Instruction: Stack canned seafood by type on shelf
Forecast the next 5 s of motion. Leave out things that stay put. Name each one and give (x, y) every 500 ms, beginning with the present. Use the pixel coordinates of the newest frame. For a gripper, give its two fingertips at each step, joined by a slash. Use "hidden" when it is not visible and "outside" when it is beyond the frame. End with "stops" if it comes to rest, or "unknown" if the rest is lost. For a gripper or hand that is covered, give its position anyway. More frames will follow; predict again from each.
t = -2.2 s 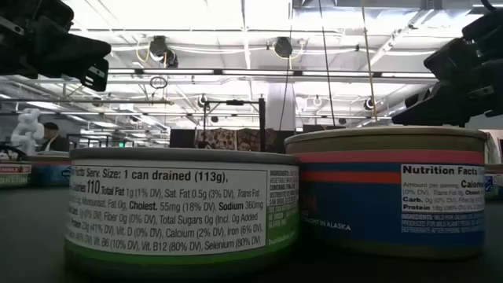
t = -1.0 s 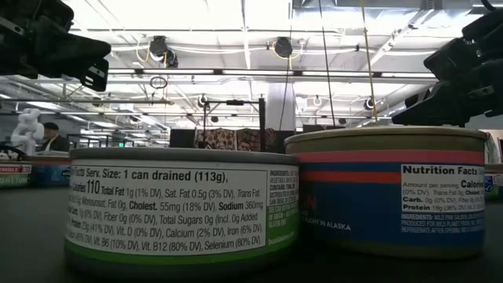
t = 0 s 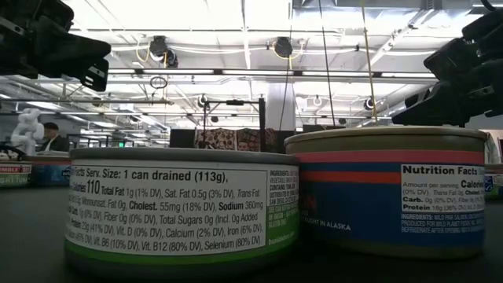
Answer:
left gripper: (111, 47)/(108, 51) (111, 47)/(108, 51) (117, 42)/(114, 46) (123, 38)/(120, 42) (129, 49)/(126, 53) (141, 42)/(138, 46) outside (267, 8)/(245, 8) (244, 110)/(248, 103) (230, 160)/(245, 151) (222, 175)/(238, 167)
right gripper: (391, 118)/(394, 122) (391, 118)/(394, 122) (391, 71)/(393, 75) (391, 24)/(392, 28) (362, 47)/(363, 52) (331, 39)/(332, 44) (334, 32)/(338, 42) (373, 37)/(380, 61) (375, 35)/(374, 64) (376, 34)/(369, 65) (376, 33)/(365, 65)

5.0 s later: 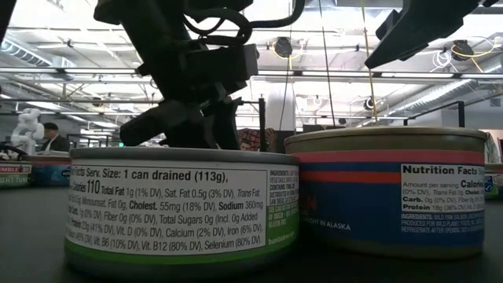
pink and blue salmon can: hidden hidden hidden (300, 106) (314, 102) hidden hidden hidden hidden hidden hidden
left gripper: (222, 175)/(238, 167) (235, 168)/(243, 164) (263, 124)/(268, 119) (292, 95)/(295, 91) (313, 110)/(317, 105) (314, 139)/(319, 137) (301, 154)/(307, 152) (294, 157)/(300, 155) (294, 156)/(303, 153) (292, 114)/(300, 109) (277, 68)/(282, 61)
right gripper: (376, 33)/(365, 65) (377, 33)/(367, 67) (379, 36)/(370, 72) (382, 39)/(374, 79) (386, 42)/(377, 85) (387, 42)/(378, 87) (387, 42)/(379, 87) (387, 42)/(378, 86) (387, 42)/(379, 87) (388, 42)/(379, 86) (389, 41)/(381, 83)

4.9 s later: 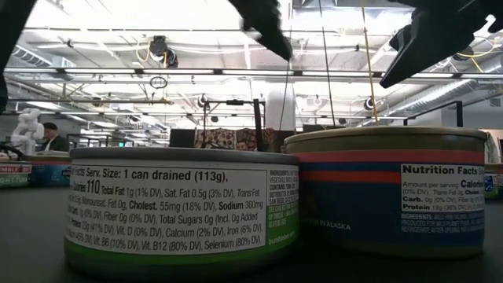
pink and blue salmon can: hidden hidden hidden hidden hidden hidden hidden (194, 126) (265, 110) (300, 112) (302, 120)
left gripper: (288, 61)/(292, 53) (232, 99)/(238, 93) (177, 137)/(184, 133) (144, 163)/(153, 160) (146, 170)/(155, 167) (149, 169)/(154, 166) (154, 150)/(158, 147) (183, 115)/(187, 110) (253, 97)/(257, 92) (291, 101)/(295, 97) (296, 111)/(300, 107)
right gripper: (388, 42)/(380, 85) (390, 37)/(382, 76) (392, 32)/(384, 66) (393, 28)/(385, 61) (393, 28)/(385, 61) (393, 28)/(385, 61) (393, 28)/(385, 61) (394, 29)/(386, 64) (402, 37)/(394, 78) (411, 38)/(401, 85) (418, 33)/(404, 83)

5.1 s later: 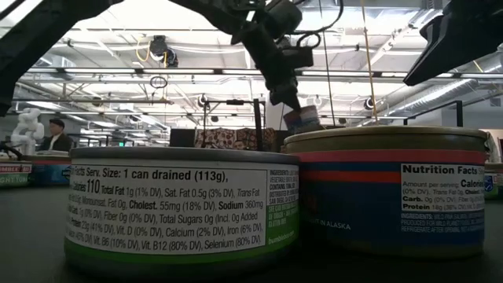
pink and blue salmon can: (303, 121) (297, 134) (293, 142) stops
left gripper: (297, 112)/(301, 109) (292, 125)/(296, 122) (289, 134)/(293, 131) (291, 128)/(295, 125) (293, 122)/(297, 118) (239, 73)/(244, 69) (157, 58)/(161, 55) (89, 106)/(94, 103) (87, 130)/(93, 128) (80, 144)/(85, 141) (76, 153)/(75, 149)
right gripper: (420, 31)/(405, 83) (420, 31)/(402, 81) (420, 31)/(402, 81) (420, 31)/(402, 81) (420, 31)/(402, 81) (419, 31)/(402, 81) (418, 30)/(399, 78) (415, 27)/(395, 72) (384, 45)/(372, 70) (317, 70)/(316, 76) (293, 76)/(296, 83)

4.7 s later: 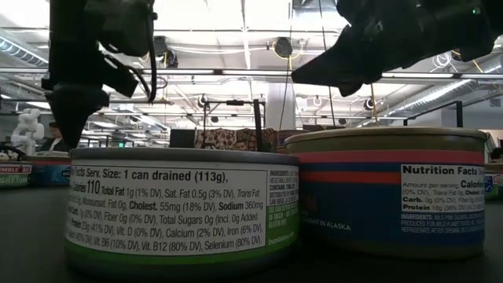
blue seafood can: (55, 169) (55, 169) (55, 169) (56, 169) (82, 164) (165, 149) (269, 126) (293, 131) (295, 144) (297, 154) (298, 155)
left gripper: (72, 153)/(76, 149) (79, 153)/(74, 149) (66, 164)/(67, 160) (59, 168)/(63, 165) (87, 156)/(91, 153) (165, 135)/(169, 131) (266, 111)/(269, 107) (289, 117)/(292, 113) (291, 131)/(295, 127) (293, 140)/(298, 137) (294, 131)/(299, 128)
right gripper: (292, 74)/(293, 80) (295, 77)/(297, 84) (296, 81)/(299, 88) (297, 84)/(300, 90) (302, 82)/(304, 89) (333, 80)/(335, 86) (360, 85)/(362, 90) (366, 88)/(368, 93) (367, 90)/(370, 95) stops

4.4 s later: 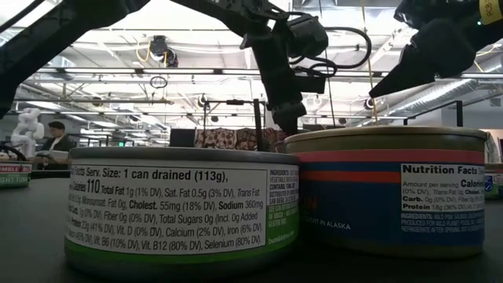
left gripper: (293, 141)/(298, 138) (294, 133)/(299, 130) (295, 125)/(299, 122) (296, 116)/(300, 113) (202, 95)/(206, 93) (108, 77)/(113, 74) (0, 55)/(0, 52) outside outside outside outside
right gripper: (369, 92)/(371, 97) (369, 92)/(371, 97) (369, 92)/(371, 97) (369, 92)/(371, 97) (364, 85)/(367, 90) (369, 78)/(372, 83) (389, 59)/(392, 65) outside outside outside outside

